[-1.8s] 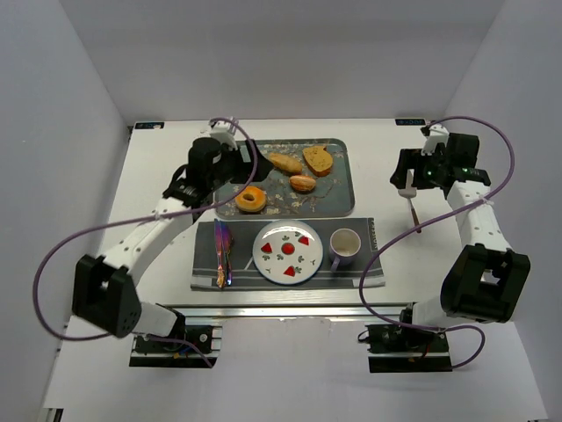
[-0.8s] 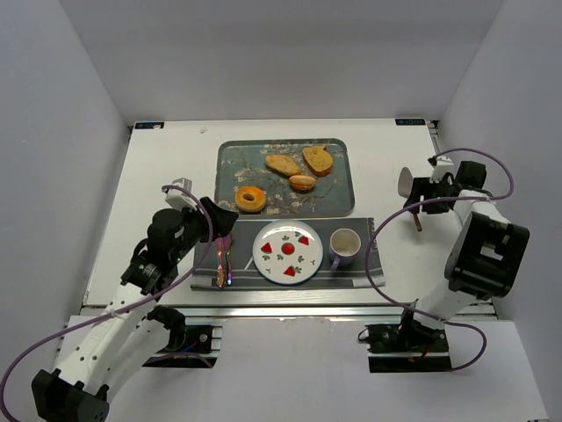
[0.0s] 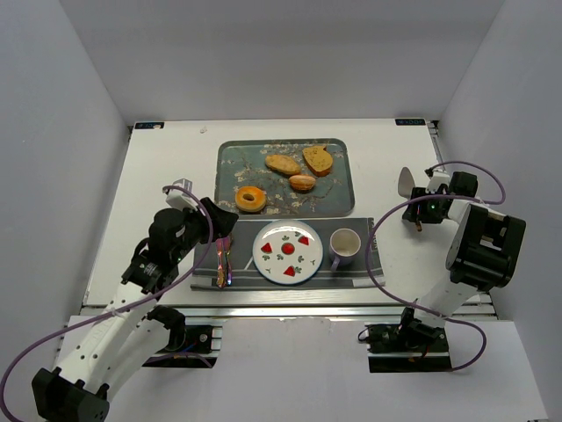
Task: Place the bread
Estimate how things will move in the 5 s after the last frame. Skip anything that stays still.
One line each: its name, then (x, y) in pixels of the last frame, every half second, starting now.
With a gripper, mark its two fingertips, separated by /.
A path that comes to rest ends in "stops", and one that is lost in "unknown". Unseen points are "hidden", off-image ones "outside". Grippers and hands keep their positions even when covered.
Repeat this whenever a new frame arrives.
metal cake server with wooden handle: (409, 197) (410, 197) (411, 197) (389, 169) (363, 142) (352, 152) (344, 161) (340, 168) (334, 175) (341, 177) (343, 177)
slice of seeded bread: (318, 160) (318, 160) (318, 160) (318, 160) (318, 160) (317, 160) (316, 162) (315, 167) (313, 172) (321, 170) (319, 167)
robot's right gripper: (404, 217)/(417, 218) (406, 217)/(416, 217) (409, 219)/(414, 219) (409, 218)/(412, 218) (380, 162)/(382, 160) (369, 166)/(372, 164) (364, 175)/(366, 172) (362, 182)/(363, 179) (353, 187)/(354, 185) (356, 190)/(357, 188) (363, 184)/(364, 183)

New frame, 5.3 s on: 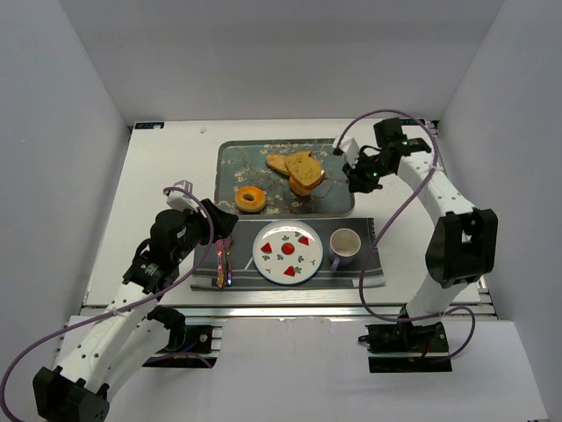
metal cake server with wooden handle: (334, 178) (308, 213) (309, 220) (295, 179) (285, 182) (281, 199) (276, 204) (278, 199) (281, 193) (296, 208) (307, 221)
slice of seeded bread: (305, 170) (282, 220) (287, 241) (284, 235) stops
golden bagel: (250, 199) (250, 199) (250, 199) (250, 199) (250, 199) (249, 200) (243, 200) (245, 194) (247, 189) (261, 215) (275, 240)
robot's right gripper: (350, 190)/(351, 188) (332, 214)/(331, 211) (329, 207)/(327, 205) (319, 172)/(319, 169) (306, 180)/(307, 177) (306, 194)/(306, 191) (300, 201)/(300, 199) (301, 201)/(302, 199) (306, 195)/(306, 192) (321, 204)/(320, 201) (331, 212)/(329, 209)

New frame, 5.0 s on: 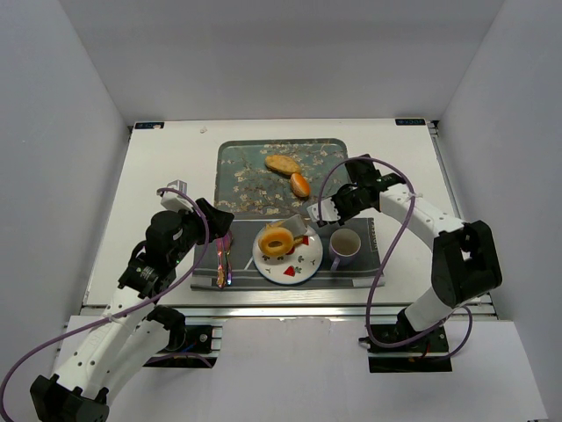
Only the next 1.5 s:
metal cake server with wooden handle: (307, 222) (307, 208) (348, 172) (410, 197)
robot's right gripper: (331, 211)/(330, 208) (333, 199)/(332, 196) (369, 183)/(370, 180) (419, 219)/(422, 219)

